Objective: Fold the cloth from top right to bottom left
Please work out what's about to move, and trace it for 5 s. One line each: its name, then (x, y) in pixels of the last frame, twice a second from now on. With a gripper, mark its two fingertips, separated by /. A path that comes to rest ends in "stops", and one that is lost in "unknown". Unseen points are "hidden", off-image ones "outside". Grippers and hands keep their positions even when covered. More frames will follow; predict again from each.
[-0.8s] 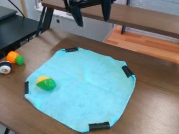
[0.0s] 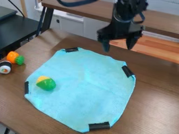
turquoise cloth with black tape: (82, 88) (82, 88) (82, 88) (82, 88) (82, 88) (81, 88) (81, 87) (77, 88) (72, 91) (66, 90) (60, 89)
robot gripper: (107, 52)/(129, 50) (112, 57)/(132, 56) (116, 63)/(135, 62) (120, 68)/(137, 67) (121, 71)/(132, 71) (121, 75)/(127, 74) (119, 72)/(122, 71) (103, 68)/(106, 67) (77, 70)/(82, 68) (59, 70)/(65, 69) (41, 70)/(47, 69)

